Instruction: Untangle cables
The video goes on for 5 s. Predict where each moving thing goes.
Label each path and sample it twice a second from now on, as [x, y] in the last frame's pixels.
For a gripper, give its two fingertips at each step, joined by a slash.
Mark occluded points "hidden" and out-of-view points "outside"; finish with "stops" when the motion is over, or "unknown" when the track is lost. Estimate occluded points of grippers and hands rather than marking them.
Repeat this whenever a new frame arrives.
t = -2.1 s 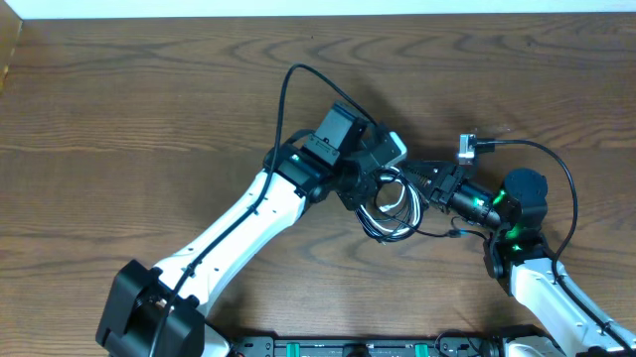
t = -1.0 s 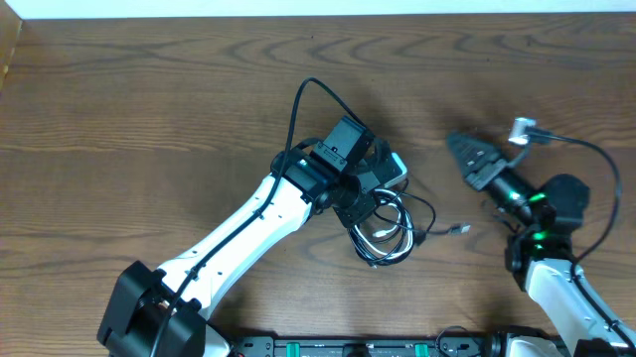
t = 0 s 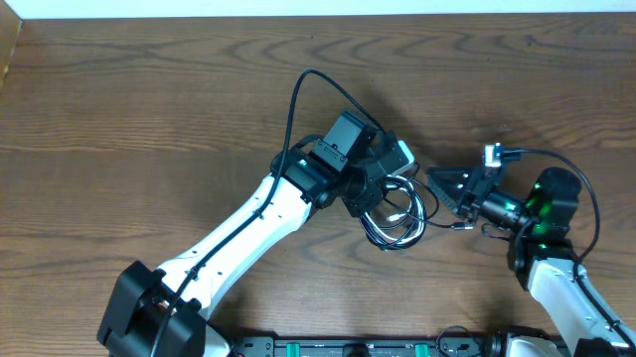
black cable: [399, 213] [402, 218] [409, 227] [415, 237] [412, 225] [410, 206] [402, 184] [391, 171] [381, 165] [383, 176] [383, 183]
white cable: [395, 212] [398, 218] [406, 228] [413, 239] [408, 233] [409, 210] [402, 183] [393, 169] [386, 164] [389, 176] [389, 182]
robot's left gripper: [382, 185]/[384, 188] [388, 190]/[389, 193] [397, 200]/[399, 203] [408, 211]/[409, 215] [396, 205]/[398, 209] [394, 170]/[397, 172] [379, 163]/[382, 164] [343, 152]/[346, 152] [345, 160]/[348, 159] [355, 178]/[358, 177] [360, 184]/[365, 182]
robot's right gripper: [427, 173]/[427, 182] [412, 170]/[413, 178] [412, 166]/[413, 172] [417, 159]/[417, 159] [431, 146]/[431, 146] [422, 163]/[422, 163] [422, 169]/[434, 177] [419, 170]/[437, 186] [411, 170]/[417, 199] [400, 167]/[405, 193] [402, 182]/[402, 182]

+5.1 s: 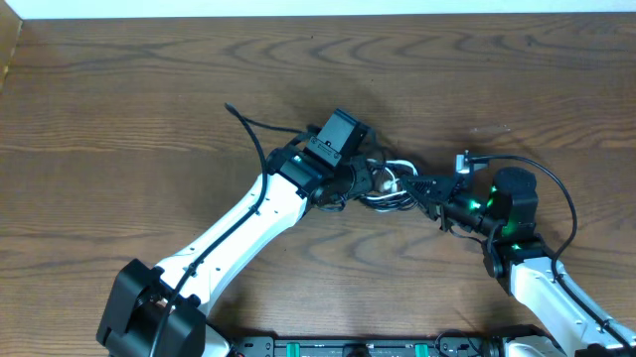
robot's left gripper: [353, 185]/[369, 179] [323, 189]/[362, 183] [329, 192]/[364, 176] [308, 183]/[343, 156] [331, 200]/[358, 159] [365, 202]/[389, 156] [375, 200]/[387, 173] [371, 195]/[382, 169] [384, 194]/[396, 168] [386, 185]/[391, 176] [370, 199]/[375, 191]
robot's right gripper: [401, 182]/[401, 183] [415, 180]/[415, 181] [418, 179]/[418, 179] [419, 179]/[418, 180] [420, 177]/[420, 178] [420, 178]/[419, 179] [418, 181]/[418, 182] [418, 181]/[417, 183] [418, 181]/[418, 182] [418, 181]/[418, 182] [414, 184]/[413, 187]

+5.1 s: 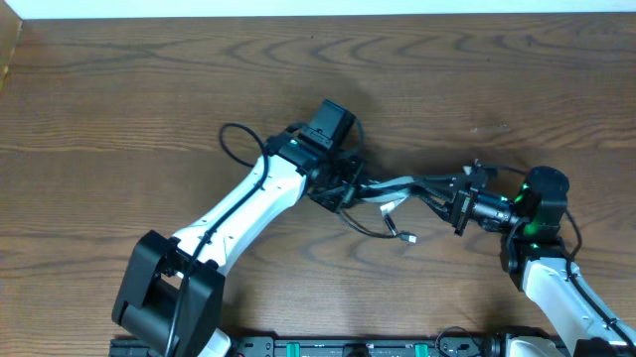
black cable: [384, 197] [362, 197] [361, 207] [357, 214] [336, 214] [316, 215] [321, 206] [322, 206] [341, 189] [372, 161] [385, 169]
white cable: [390, 192] [364, 197] [361, 210] [357, 216] [341, 217] [324, 217] [327, 210] [325, 212] [344, 195] [378, 165] [393, 171]
robot's left gripper: [359, 196]/[364, 187] [337, 184]/[343, 177] [343, 194]/[351, 189] [341, 196]/[348, 191] [328, 200]/[335, 194] [303, 207]/[310, 200] [305, 201]/[312, 195] [310, 199]/[317, 193] [298, 198]/[327, 174] [243, 169]/[270, 140] [220, 200]/[246, 171]
robot's right gripper: [416, 180]/[414, 187] [415, 181]/[419, 183] [394, 210]/[395, 196] [383, 203]/[393, 186] [407, 155]/[441, 138] [360, 231]/[387, 187] [338, 226]/[368, 181] [337, 215]/[341, 209] [350, 197]/[351, 197] [399, 164]/[399, 164] [412, 176]/[412, 176]

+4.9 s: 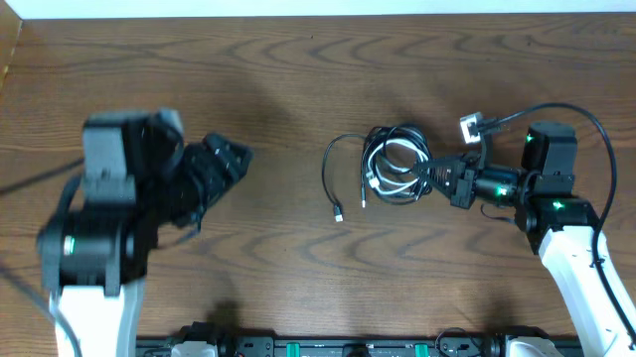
black cable: [388, 165] [378, 182] [370, 196] [364, 208] [365, 208] [357, 200] [345, 188] [341, 183] [356, 193] [360, 196] [362, 194]
white cable: [395, 167] [389, 183] [382, 196] [375, 206] [375, 207] [367, 198] [355, 186] [350, 181] [363, 191] [367, 194] [368, 193]
robot's left gripper: [219, 182]/[248, 154] [250, 186]/[276, 173] [283, 156]/[309, 171] [332, 170]/[346, 189] [347, 187]/[357, 205] [352, 201]/[353, 203] [335, 186]/[337, 187] [331, 184]/[333, 184] [350, 193]/[352, 194] stops
robot's right gripper: [414, 169]/[414, 169] [409, 184]/[409, 184] [408, 193]/[408, 193] [395, 204]/[394, 204] [395, 204]/[394, 204] [395, 204]/[394, 203] [394, 183]/[403, 180] [378, 187]/[382, 180] [355, 190]/[363, 183] [353, 183]/[360, 178] [353, 180]/[354, 180]

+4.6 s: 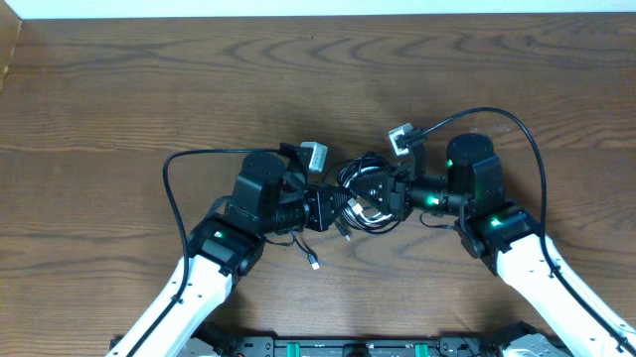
black cable: [360, 196] [363, 193] [357, 192] [326, 190] [318, 189] [336, 190] [354, 190] [358, 189] [357, 187] stops
white cable: [367, 194] [369, 192] [359, 192] [329, 191] [322, 190] [339, 190] [356, 190] [360, 189] [360, 188] [359, 191] [357, 192]
robot's left gripper: [352, 195]/[354, 195] [354, 195]/[356, 195] [337, 195]/[339, 195] [298, 198]/[300, 198] [326, 188]/[328, 188] [339, 188]/[341, 188] [342, 191]/[344, 191] [347, 193]/[349, 194] [347, 193]/[348, 194] [344, 198]/[345, 199] [341, 201]/[343, 202]
robot's right gripper: [350, 184]/[358, 178] [353, 180]/[353, 180] [370, 171]/[370, 171] [446, 132]/[446, 132] [419, 156]/[418, 152] [361, 185]/[365, 179] [352, 169]/[357, 164] [351, 158]/[357, 157] [337, 147]/[340, 148] [335, 155]/[339, 160] [347, 141]/[347, 141]

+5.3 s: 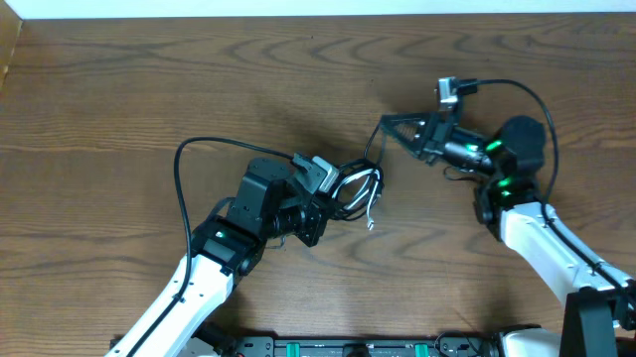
black cable: [355, 185] [316, 162] [297, 149] [339, 169] [347, 174] [349, 180] [351, 185] [350, 182] [349, 180] [353, 183] [364, 192]
white cable: [356, 191] [325, 169] [315, 157] [347, 178] [349, 180] [352, 184] [355, 188] [346, 187] [336, 185] [335, 188] [346, 197]
robot's left gripper: [339, 205]/[341, 206] [281, 155]/[283, 156] [298, 149]/[300, 150] [328, 168]/[330, 169] [336, 173]/[337, 173] [342, 179]/[344, 179] [347, 182]/[349, 183] [323, 170]/[325, 171] [303, 169]/[305, 170] [315, 177]/[317, 177] [327, 184]/[329, 185]
robot's right gripper: [382, 122]/[382, 122] [413, 131]/[413, 131] [392, 159]/[392, 159] [346, 185]/[348, 177] [345, 182]/[352, 171] [339, 189]/[347, 178] [345, 181]/[345, 181] [368, 176]/[368, 176] [417, 159]/[417, 159] [445, 169]/[445, 169] [460, 170]/[460, 170]

